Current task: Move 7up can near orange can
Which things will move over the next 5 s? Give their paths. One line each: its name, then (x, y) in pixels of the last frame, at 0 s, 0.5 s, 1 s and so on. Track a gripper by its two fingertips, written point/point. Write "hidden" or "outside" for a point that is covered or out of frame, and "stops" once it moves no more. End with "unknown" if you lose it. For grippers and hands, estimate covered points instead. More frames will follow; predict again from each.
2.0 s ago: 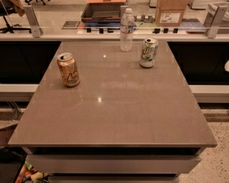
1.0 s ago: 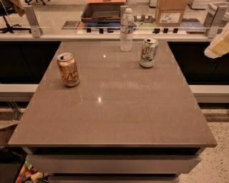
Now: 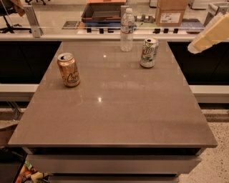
robot gripper: (190, 49)/(204, 31) (178, 50)/(193, 33) (169, 52)/(181, 36) (162, 54)/(175, 39) (159, 54)/(170, 40) (158, 54)/(169, 41) (155, 55)/(165, 43) (148, 55)/(156, 42) (142, 57)/(149, 43) (139, 57)/(145, 44) (139, 55)/(143, 46)

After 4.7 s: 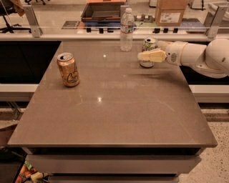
7up can: (149, 53) (147, 53) (146, 53) (144, 53) (141, 53) (132, 53) (119, 56) (105, 61) (93, 71) (92, 73) (91, 75)
robot gripper: (138, 56)/(144, 44) (139, 54)/(143, 47) (139, 52)/(142, 47) (138, 52)/(141, 47) (134, 53)/(137, 47) (125, 53)/(128, 47) (112, 56)/(115, 50) (98, 62)/(101, 55) (85, 73)/(88, 65) (84, 75)/(87, 67) (82, 77)/(86, 68)

